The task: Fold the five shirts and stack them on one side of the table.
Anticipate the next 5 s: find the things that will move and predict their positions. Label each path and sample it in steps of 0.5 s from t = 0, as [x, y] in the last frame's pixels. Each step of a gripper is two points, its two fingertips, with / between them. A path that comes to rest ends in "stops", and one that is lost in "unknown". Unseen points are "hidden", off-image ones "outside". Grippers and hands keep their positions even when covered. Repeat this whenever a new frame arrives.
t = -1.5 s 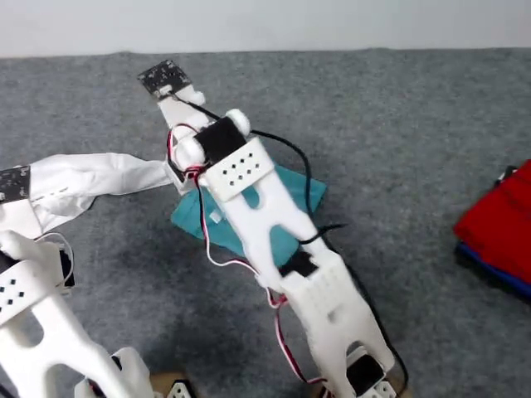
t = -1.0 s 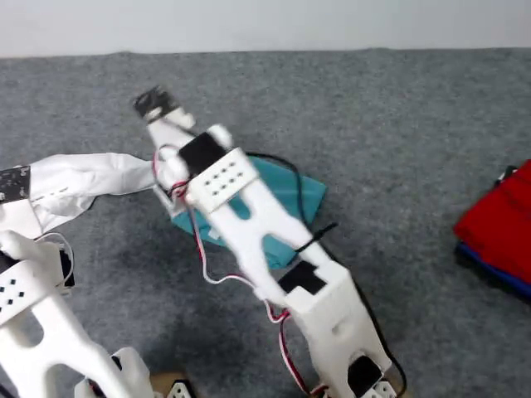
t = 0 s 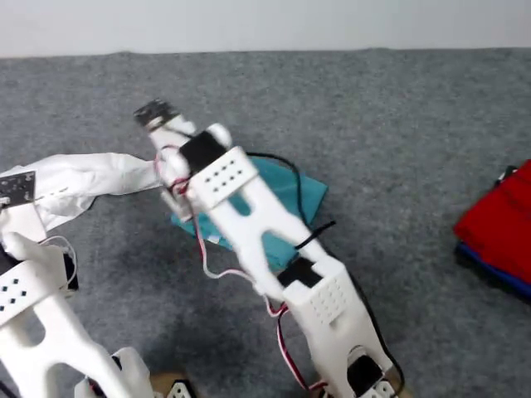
left gripper: [61, 281]/[71, 279] [61, 281]/[71, 279] [61, 280]/[71, 279] [60, 280]/[70, 278] [58, 278]/[68, 276] [57, 277]/[67, 275] [54, 275]/[64, 274] stops
right gripper: [202, 208]/[209, 204] [199, 199]/[205, 195] [195, 190]/[201, 186] [211, 199]/[217, 196] [256, 235]/[263, 233] [268, 278]/[275, 276] [258, 242]/[265, 240] [277, 265]/[284, 263] [271, 276]/[278, 274] [265, 237]/[271, 235] [271, 238]/[278, 237]

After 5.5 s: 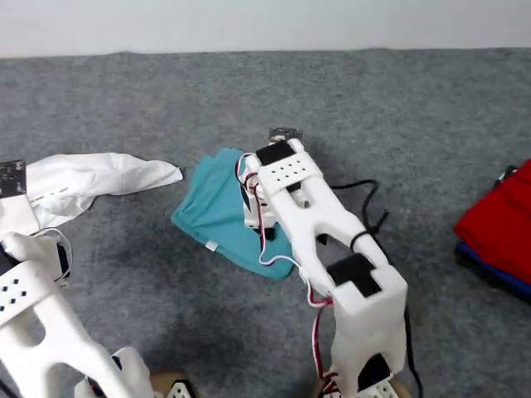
teal shirt: [249, 211] [245, 206] [248, 201] [269, 191] [290, 180] [307, 170] [312, 166] stops
right gripper: [270, 237]/[278, 237] [258, 223]/[280, 224] [280, 216]/[288, 218] [306, 197]/[312, 195] [333, 177]/[336, 172] [353, 160]/[357, 152] [353, 152]/[367, 141] [363, 153]/[380, 149] [371, 162]/[387, 162] [363, 148]/[380, 152] [334, 145]/[352, 154]

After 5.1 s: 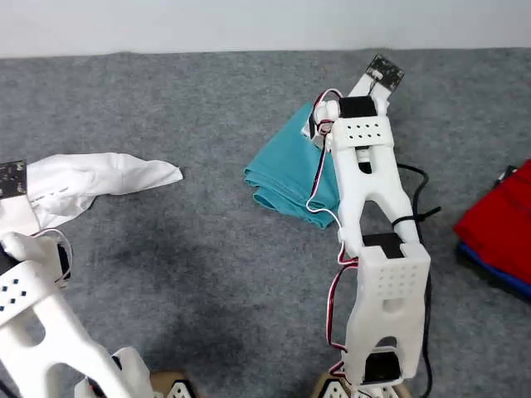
teal shirt: [314, 165] [314, 165] [315, 161] [325, 158] [383, 162] [459, 172] [493, 188] [516, 206] [526, 222] [523, 226] [518, 227]
left gripper: [52, 274]/[62, 272] [57, 276]/[67, 274] [58, 276]/[68, 274] [60, 276]/[70, 274] [64, 274]/[74, 272] [68, 272]/[78, 270] stops
right gripper: [329, 144]/[347, 154] [322, 159]/[343, 172] [336, 162]/[347, 169] [352, 147]/[357, 151] [404, 138]/[410, 143] [478, 143]/[483, 149] [522, 164]/[523, 171] outside outside outside outside

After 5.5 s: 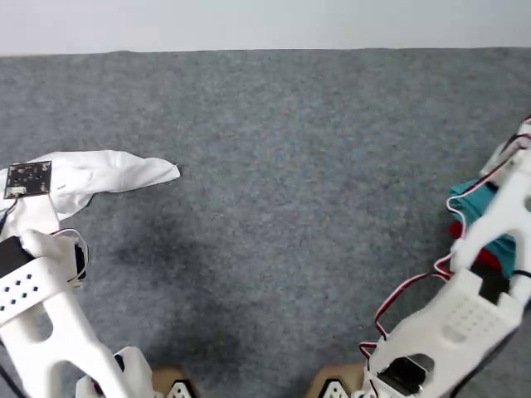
white printed shirt: [51, 188] [51, 188] [51, 188] [51, 188] [51, 188] [51, 188] [51, 188] [51, 188] [51, 187] [55, 186] [70, 178]
left gripper: [70, 273]/[80, 271] [70, 273]/[80, 271] [70, 273]/[80, 271] [70, 273]/[80, 271] [69, 271]/[78, 270] [58, 256]/[71, 256] [33, 215]/[56, 220] [18, 177]/[47, 198] [66, 163]/[86, 181] [75, 156]/[87, 166] [95, 137]/[101, 141]
right gripper: [499, 182]/[514, 197] outside outside outside outside outside [496, 289]/[503, 295] [480, 294]/[486, 300] stops

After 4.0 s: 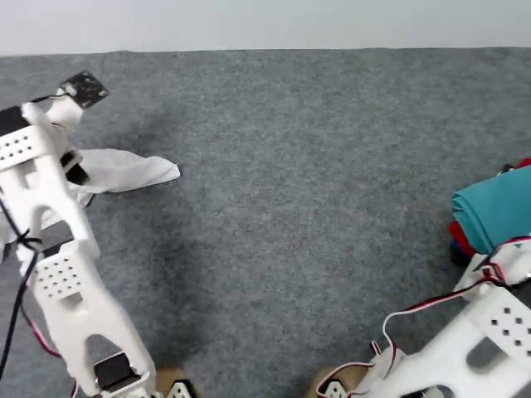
white printed shirt: [51, 187] [55, 186] [70, 178] [159, 153] [288, 156] [226, 194] [210, 213] [207, 216] [207, 216] [199, 198] [189, 176]
left gripper: [66, 163]/[86, 181] [75, 156]/[87, 166] [95, 137]/[101, 141] [173, 79]/[179, 82] [233, 65]/[240, 69] [130, 127]/[137, 130] [80, 205]/[87, 208] [71, 221]/[77, 224] [71, 221]/[77, 224] [72, 173]/[79, 176] [74, 115]/[82, 116]
right gripper: [480, 294]/[486, 300] [480, 294]/[486, 300] [480, 294]/[486, 300] [479, 294]/[485, 300] [462, 292]/[469, 298] [399, 278]/[410, 278] [328, 268]/[344, 258] [289, 267]/[305, 257] [281, 257]/[289, 252] [307, 194]/[313, 189] [341, 118]/[347, 113]

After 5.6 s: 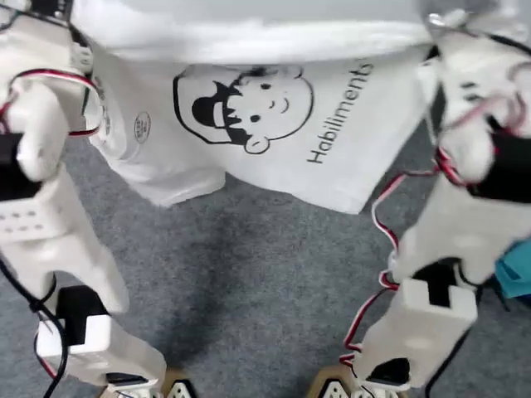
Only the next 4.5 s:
white printed shirt: [250, 100] [255, 119] [256, 105] [255, 160] [272, 208] [267, 241] [261, 235] [267, 219] [268, 211] [269, 208]
left gripper: [69, 32]/[77, 34] [68, 35]/[77, 36] [56, 37]/[66, 39] [61, 80]/[71, 81] [31, 146]/[44, 149] [110, 183]/[119, 186] [146, 158]/[153, 162] [168, 152]/[174, 155] [167, 154]/[180, 159] [150, 150]/[172, 157]
right gripper: [430, 55]/[437, 50] [460, 61]/[467, 54] [474, 66]/[482, 59] [476, 104]/[485, 97] [498, 181]/[509, 174] [452, 175]/[460, 169] [425, 155]/[431, 149] [406, 114]/[412, 108] [385, 90]/[394, 80] [384, 95]/[400, 77]

